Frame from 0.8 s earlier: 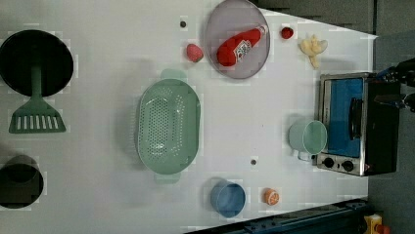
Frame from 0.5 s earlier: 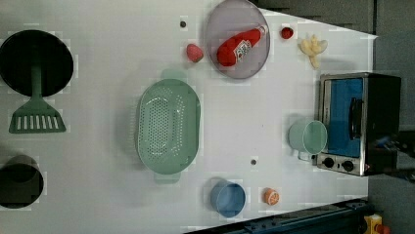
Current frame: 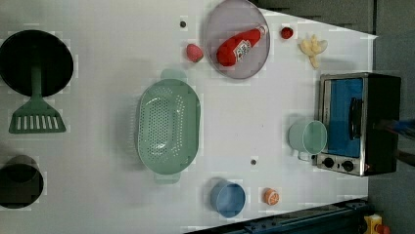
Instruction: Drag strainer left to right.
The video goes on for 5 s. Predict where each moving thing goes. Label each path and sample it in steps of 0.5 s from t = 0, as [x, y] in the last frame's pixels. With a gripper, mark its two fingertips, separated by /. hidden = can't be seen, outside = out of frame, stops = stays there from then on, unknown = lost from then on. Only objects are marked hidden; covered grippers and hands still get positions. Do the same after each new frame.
green oval strainer: [167, 127] [167, 127] [167, 127] [167, 127] [171, 129] [183, 126] [203, 124] [229, 127] [252, 126] [272, 124] [276, 124]
black robot gripper: [372, 125]/[394, 154] [230, 131]/[256, 159] [182, 130]/[195, 164] [166, 126]/[174, 158] [180, 118]/[184, 149] [192, 113]/[195, 142] [212, 112]/[215, 141] [234, 117]/[236, 144] [256, 116]/[257, 142] [276, 114]/[277, 139] [280, 113]/[284, 138]

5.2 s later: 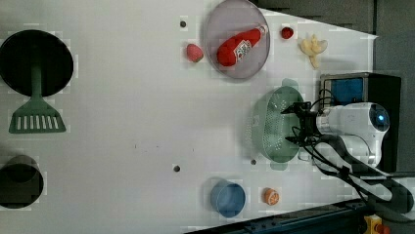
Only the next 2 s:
black robot gripper: [280, 113]/[285, 138] [305, 108]/[316, 134] [333, 121]/[346, 148] [361, 135]/[377, 163] [376, 142]/[393, 171]

